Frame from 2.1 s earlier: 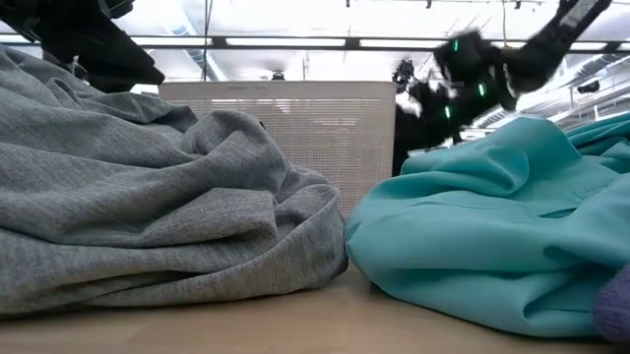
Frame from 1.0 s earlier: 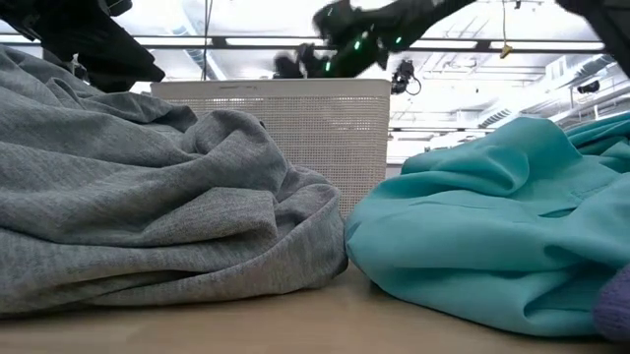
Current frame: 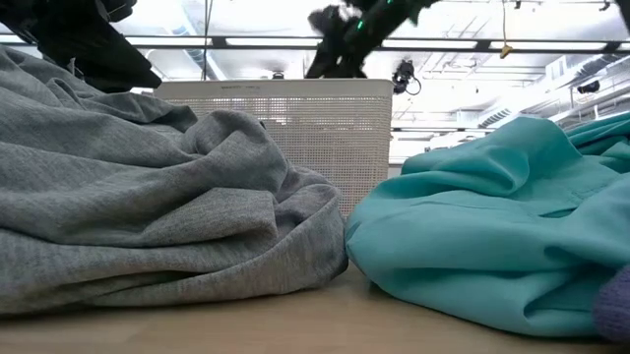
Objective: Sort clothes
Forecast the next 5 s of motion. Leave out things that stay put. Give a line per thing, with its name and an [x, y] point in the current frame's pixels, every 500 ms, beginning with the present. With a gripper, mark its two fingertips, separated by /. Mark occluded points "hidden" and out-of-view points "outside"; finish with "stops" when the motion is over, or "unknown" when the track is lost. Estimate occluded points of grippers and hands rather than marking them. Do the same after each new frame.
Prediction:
heather grey shirt: [153, 199] [153, 199] [153, 199] [154, 201] [158, 181] [187, 121] [247, 61] [222, 98] [217, 108] stops
robot's left gripper: [157, 82]/[147, 69] [135, 71]/[121, 51] [89, 48]/[68, 25] [44, 143]/[20, 134] [98, 31]/[97, 31] outside outside [269, 26]/[269, 26] [294, 131]/[294, 130] [310, 149]/[314, 146] [315, 68]/[320, 60]
robot's right gripper: [304, 85]/[312, 93] [361, 56]/[368, 64] [441, 71]/[445, 88] [465, 40]/[465, 62] [463, 34]/[464, 56] [460, 36]/[461, 56] [460, 38]/[461, 55] [455, 41]/[457, 58] stops

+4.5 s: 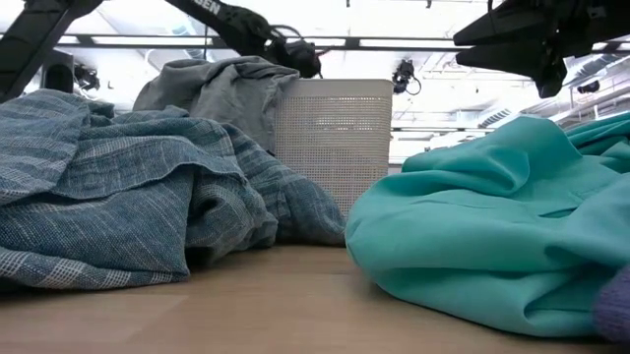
heather grey shirt: [217, 108] [217, 108] [217, 108] [219, 105] [222, 101] [230, 95] [259, 80] [289, 67] [306, 57] hidden hidden
robot's left gripper: [310, 149]/[314, 146] [315, 68]/[320, 60] outside [182, 42]/[184, 34] [185, 77]/[186, 74] [217, 16]/[217, 16] outside outside [299, 6]/[299, 6] [289, 116]/[290, 115] [260, 111]/[264, 106]

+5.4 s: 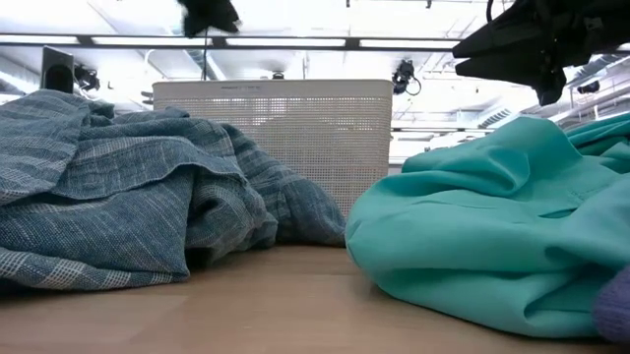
black garment with grey patch: hidden hidden hidden hidden hidden hidden [417, 112] [311, 41] hidden hidden hidden
robot's left gripper: [233, 30]/[234, 21] [167, 15]/outside [163, 51]/[151, 30] [154, 59]/[142, 38] [159, 71]/[148, 53] [152, 84]/[140, 66] [162, 111]/[154, 97] [169, 104]/[161, 89] stops
robot's right gripper: [454, 53]/[456, 69] [455, 53]/[456, 69] [421, 90]/[428, 99] [436, 173]/[447, 177] [465, 213]/[489, 213] [458, 218]/[460, 218] [423, 44]/[424, 45] outside [259, 75]/[266, 80] [287, 39]/[301, 54] outside/[410, 1]

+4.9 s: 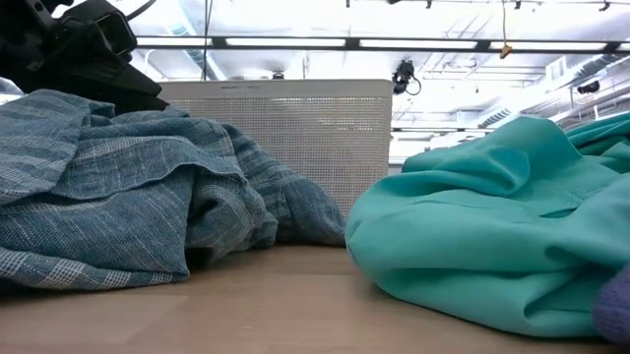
small light grey cloth: hidden hidden hidden [472, 90] [383, 56] [340, 53] hidden hidden hidden hidden hidden
robot's right gripper: outside/[385, 5] [482, 27]/[491, 48] [478, 164]/[494, 174] [466, 99]/[466, 100] outside outside [299, 102]/[300, 102] [332, 82]/[341, 87] outside/[384, 9] [430, 40]/[438, 52] [429, 166]/[435, 171]

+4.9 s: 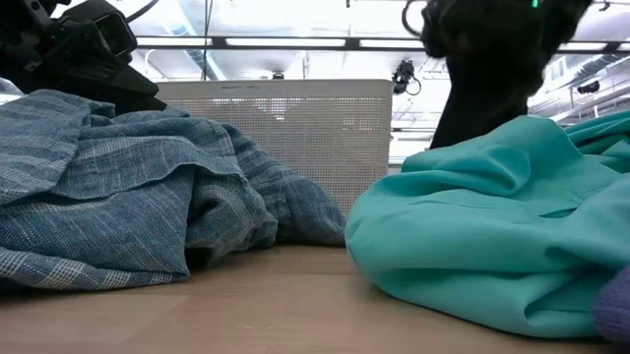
black and grey sock: hidden hidden [368, 57] [321, 12] hidden hidden hidden hidden hidden hidden hidden
teal garment: [504, 226] [504, 226] [504, 226] [504, 226] [504, 226] [504, 226] [504, 226] [504, 226] [379, 218] [348, 123] [313, 101]
blue striped woven garment: [148, 193] [148, 193] [148, 193] [148, 193] [148, 193] [148, 193] [148, 193] [148, 193] [124, 187] stops
purple knit sock: [615, 307] [615, 307] [615, 307] [615, 307] [615, 307] [615, 307] [615, 307] [615, 307] [611, 214] stops
robot's right gripper: [434, 152]/[441, 158] [451, 208]/[452, 209] [358, 33]/[358, 34] outside [313, 54]/[320, 57] [360, 16]/[369, 30] [494, 43]/[502, 58] [552, 174]/[560, 178] [388, 247]/[403, 243] [319, 55]/[320, 56] outside

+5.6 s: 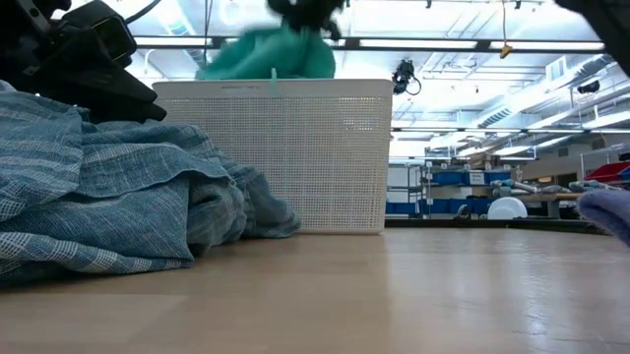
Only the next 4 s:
purple knit sock: [609, 214] [609, 214] [609, 214] [609, 214] [609, 214] [609, 214] [609, 214] [580, 254] [441, 118]
robot's right gripper: [277, 40]/[278, 41] [257, 173]/[261, 174] [266, 123]/[278, 128] [309, 1]/[318, 17] outside outside/[589, 132] outside outside [435, 43]/[434, 43]

